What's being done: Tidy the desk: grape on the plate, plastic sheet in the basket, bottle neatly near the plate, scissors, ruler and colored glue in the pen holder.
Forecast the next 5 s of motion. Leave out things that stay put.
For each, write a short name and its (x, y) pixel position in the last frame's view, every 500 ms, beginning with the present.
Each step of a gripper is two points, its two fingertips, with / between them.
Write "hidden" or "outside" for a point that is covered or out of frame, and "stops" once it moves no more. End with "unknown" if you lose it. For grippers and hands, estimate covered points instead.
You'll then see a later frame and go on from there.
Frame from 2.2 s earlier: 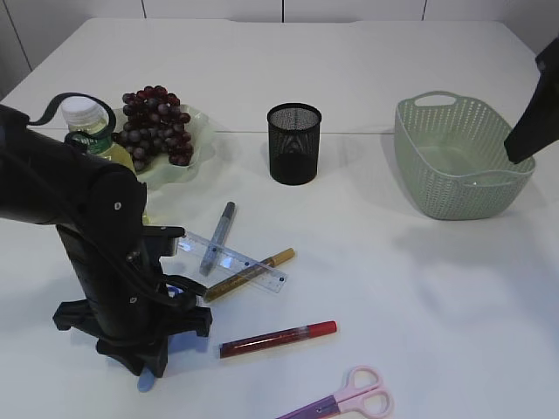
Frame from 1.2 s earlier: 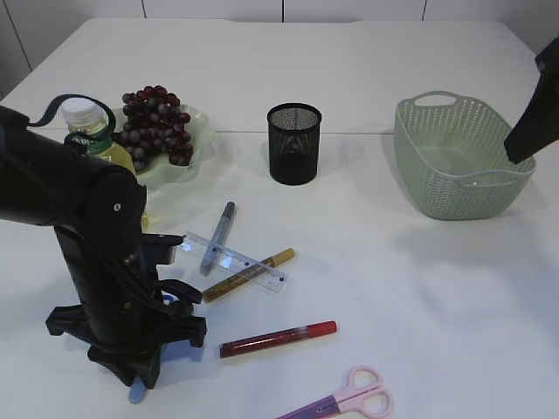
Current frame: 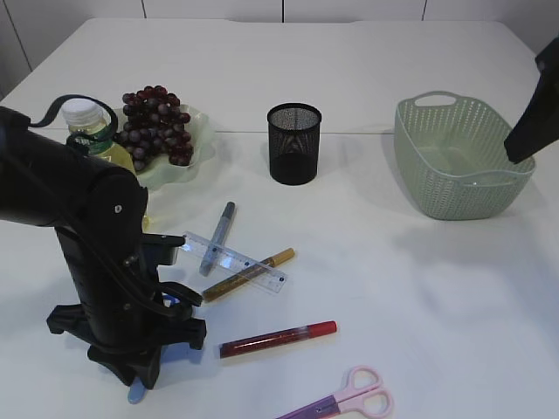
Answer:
blue scissors: (155, 347) (154, 348) (151, 352) (147, 356) (144, 359) (146, 357) (146, 356) (150, 354) (153, 346) (153, 335) (153, 320)
robot's left gripper: (132, 382)/(143, 384) (132, 382)/(144, 384) (132, 383)/(146, 384) (125, 391)/(138, 393) (120, 394)/(134, 396) (121, 388)/(135, 390) (121, 388)/(134, 390) (126, 387)/(139, 388) (127, 381)/(141, 383) (128, 372)/(142, 374) (128, 348)/(142, 349)
robot's right gripper: (513, 152)/outside (513, 152)/outside (513, 152)/outside (513, 152)/outside (513, 152)/outside (513, 152)/outside (513, 152)/outside (512, 152)/outside (512, 152)/outside (512, 152)/outside (504, 161)/(555, 173)

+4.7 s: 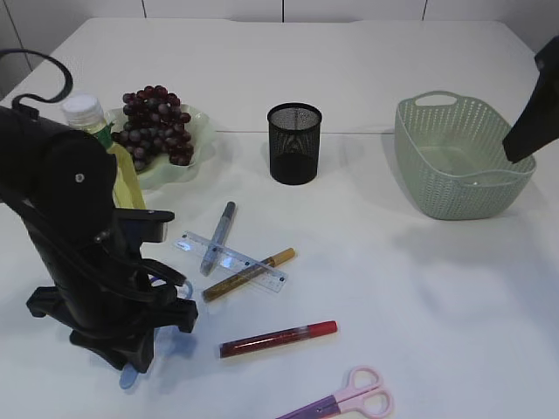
blue scissors: (153, 330) (154, 314) (158, 299) (175, 287) (190, 273) (205, 253) (214, 246) (236, 232) (257, 197) (259, 189) (263, 180)
robot's left gripper: (128, 364)/(142, 366) (129, 344)/(143, 345) (132, 334)/(146, 335) (144, 320)/(157, 320) (173, 313)/(186, 312) (189, 289)/(202, 288) (199, 283)/(212, 282) (224, 272)/(236, 269) (247, 239)/(259, 236) (251, 230)/(263, 227) (255, 228)/(266, 225)
robot's right gripper: (512, 152)/outside (485, 169)/(533, 184) (430, 157)/(469, 178) (400, 142)/(431, 166) (381, 132)/(408, 158) (368, 133)/(392, 160) (339, 122)/(363, 147) (336, 117)/(361, 140) (328, 113)/(350, 138) (293, 116)/(318, 139) (278, 109)/(302, 135)

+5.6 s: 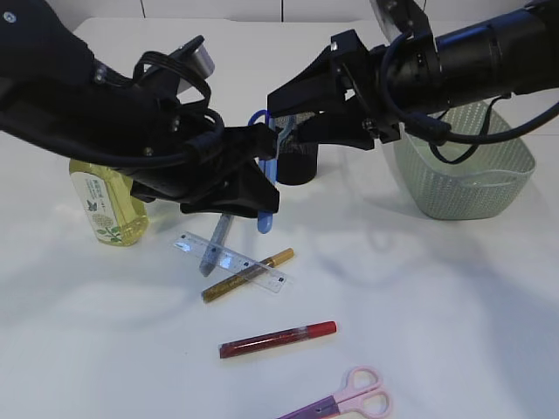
blue scissors: (268, 169) (271, 167) (273, 165) (275, 163) (276, 160) (276, 159) (277, 158) (277, 158) (277, 158) (279, 159) (282, 161)
robot's left gripper: (263, 208)/(275, 205) (268, 206)/(280, 202) (269, 205)/(280, 202) (270, 203)/(282, 199) (272, 196)/(284, 192) (272, 196)/(284, 192) (272, 196)/(284, 192) (272, 196)/(284, 192) (270, 197)/(286, 192) (271, 195)/(293, 187) (265, 181)/(287, 173)
robot's right gripper: (271, 108)/(295, 133) (257, 108)/(282, 134) (254, 108)/(278, 134) (255, 110)/(275, 132) (253, 113)/(274, 134) (260, 121)/(266, 128) (262, 123)/(266, 127) (262, 123)/(266, 127) (262, 123)/(266, 126) (263, 125)/(267, 129) (266, 130)/(270, 133)

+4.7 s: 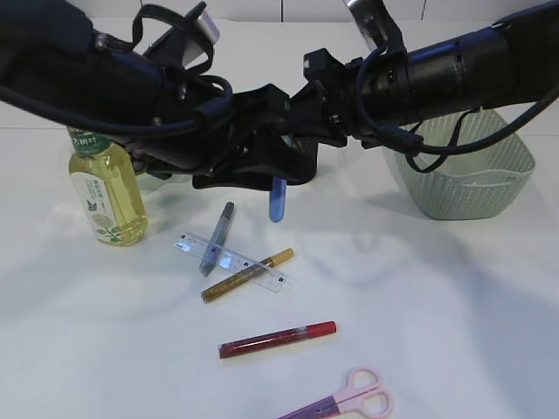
blue scissors: (279, 160) (283, 162) (307, 153) (374, 133) (361, 54) (337, 32) (310, 45) (304, 65) (295, 78) (294, 99) (293, 120)
robot's left gripper: (276, 180)/(298, 171) (254, 184)/(279, 175) (220, 216)/(256, 212) (186, 220)/(221, 226) (172, 213)/(206, 219) (170, 200)/(204, 208) (177, 177)/(210, 185) (181, 167)/(214, 174) stops
robot's right gripper: (265, 127)/(269, 130) (268, 131)/(272, 134) (289, 126)/(293, 126) (356, 115)/(362, 114) (355, 29)/(361, 28) (323, 5)/(328, 4) (302, 18)/(308, 17) (297, 41)/(302, 40) (290, 49)/(295, 48) (280, 57)/(302, 54) (273, 60)/(297, 56)

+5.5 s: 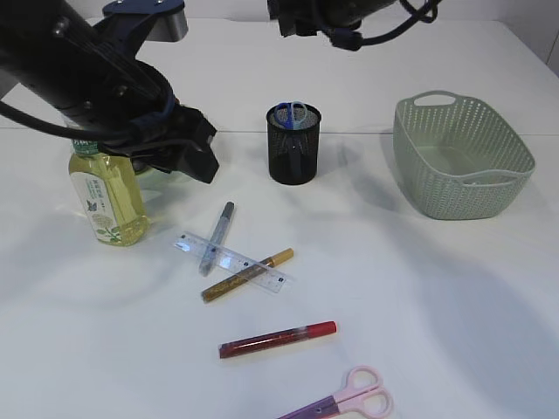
robot's left gripper: (179, 166)/(212, 174) (167, 188)/(198, 200) (179, 217)/(206, 237) (222, 262)/(246, 296) (252, 356)/(271, 405) (297, 376)/outside (326, 378)/(346, 417) (327, 395)/outside (328, 394)/outside (327, 393)/outside (327, 394)/outside
robot's right gripper: (285, 27)/(311, 24) (325, 81)/(353, 77) (333, 41)/(366, 45) (459, 79)/(500, 84) outside outside outside outside stops

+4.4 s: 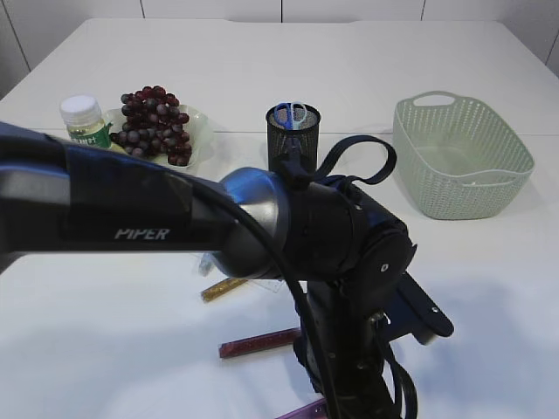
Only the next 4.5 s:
pink scissors: (335, 402) (335, 402) (334, 403) (333, 404) (336, 404) (338, 399) (328, 376) (332, 321) (347, 228) (356, 168)
robot's left gripper: (328, 393)/outside (327, 394)/outside (329, 398)/(339, 417) (330, 400)/(337, 416) (335, 398)/(344, 414) (325, 390)/(336, 403) (321, 383)/(333, 394) (330, 324)/(343, 333) (344, 228)/(356, 235) (352, 128)/(365, 133)

